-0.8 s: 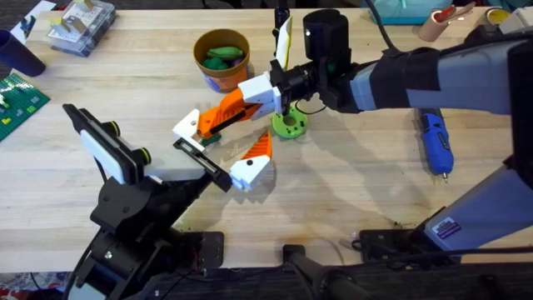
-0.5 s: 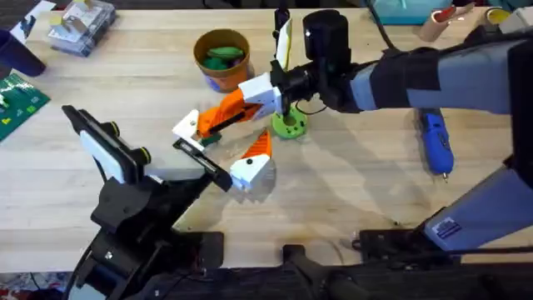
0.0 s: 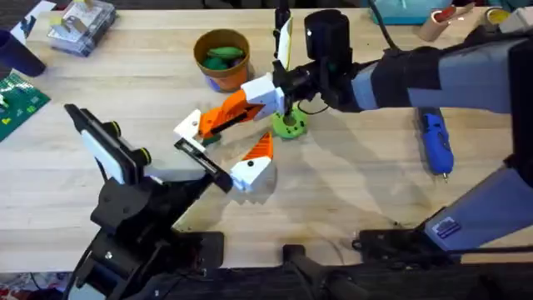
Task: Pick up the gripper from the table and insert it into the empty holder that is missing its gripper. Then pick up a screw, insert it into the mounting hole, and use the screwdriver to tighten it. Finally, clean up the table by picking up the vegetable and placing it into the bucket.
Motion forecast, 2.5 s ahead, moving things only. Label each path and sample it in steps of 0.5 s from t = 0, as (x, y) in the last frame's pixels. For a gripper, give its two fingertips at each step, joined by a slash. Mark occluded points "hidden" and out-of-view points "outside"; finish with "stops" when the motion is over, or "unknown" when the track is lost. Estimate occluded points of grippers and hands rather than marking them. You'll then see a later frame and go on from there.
orange detachable gripper finger: (221, 119) (224, 124) (228, 128) stops
left gripper: (245, 108)/(271, 131) (248, 113)/(277, 141) (252, 118)/(284, 151) stops
right gripper: (208, 122)/(214, 131) (212, 127)/(218, 135) (215, 131)/(222, 138) (214, 131)/(221, 138) (213, 130)/(221, 137) (216, 114)/(227, 133)

